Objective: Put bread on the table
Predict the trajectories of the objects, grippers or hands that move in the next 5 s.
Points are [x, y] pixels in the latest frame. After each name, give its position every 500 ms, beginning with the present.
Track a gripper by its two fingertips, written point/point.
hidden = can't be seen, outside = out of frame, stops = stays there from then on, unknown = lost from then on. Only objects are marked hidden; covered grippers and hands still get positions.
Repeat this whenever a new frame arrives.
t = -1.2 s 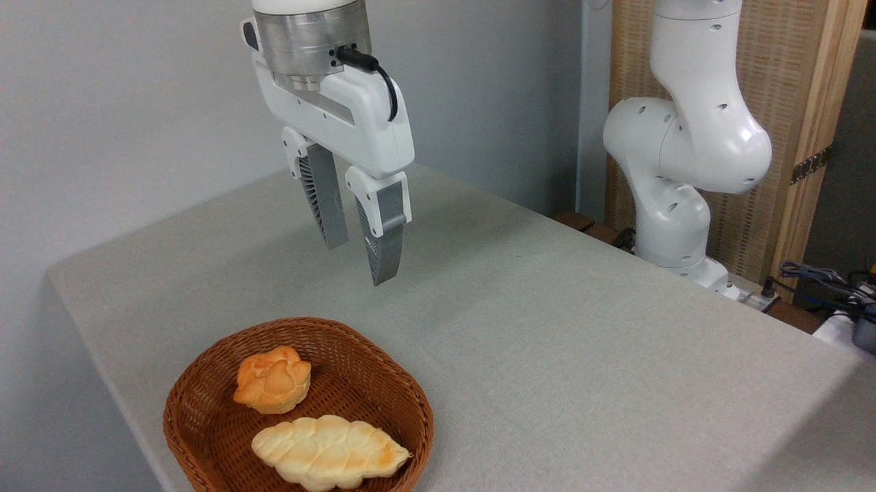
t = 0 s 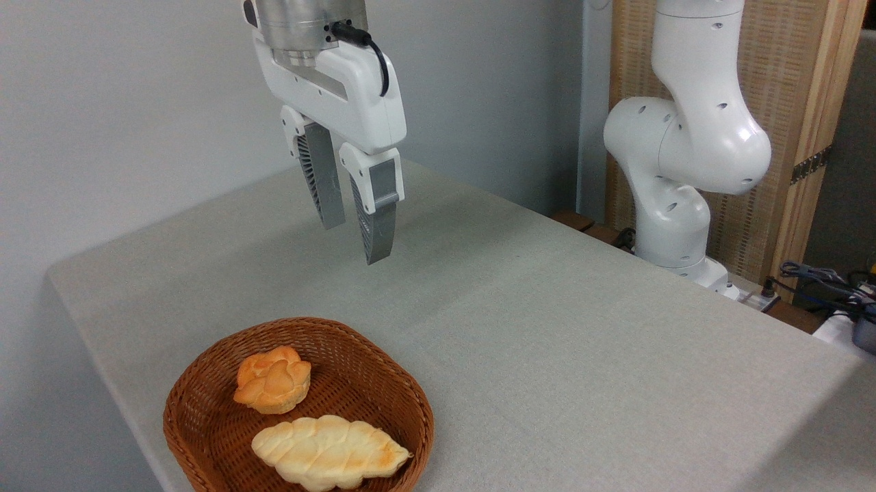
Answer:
round orange bread roll: [272, 380] [272, 380] [272, 380] [272, 380] [272, 380] [271, 380] [268, 377] [263, 372] [257, 366] [330, 341] [402, 315]
robot gripper: [333, 225]/[378, 260] [338, 226]/[383, 260] [341, 222]/[381, 256] [316, 232]/[344, 266] [260, 271]/[287, 310] [270, 339]/[292, 372] [272, 364]/[289, 390] [268, 360]/[280, 380] [264, 355]/[271, 370] [318, 313]/[327, 328] [373, 271]/[383, 285]

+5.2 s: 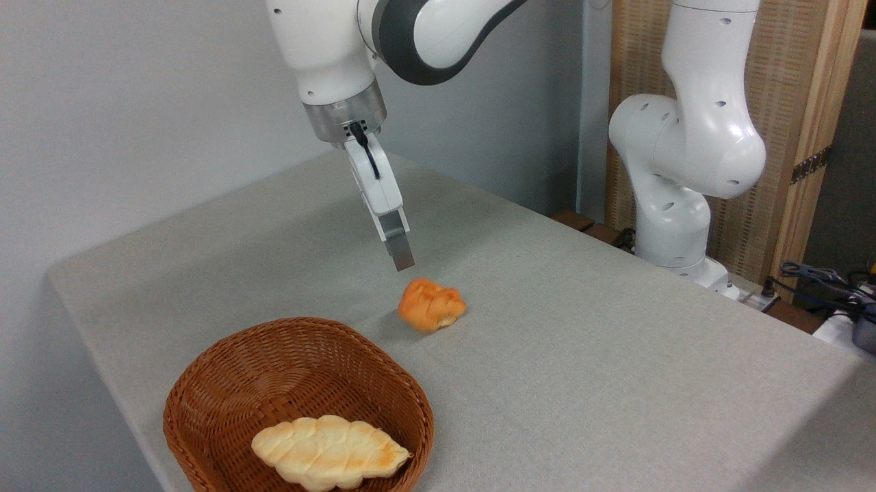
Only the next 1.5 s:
robot gripper: [394, 254]/[405, 268] [353, 241]/[378, 264] [312, 227]/[350, 260] [304, 222]/[343, 255]

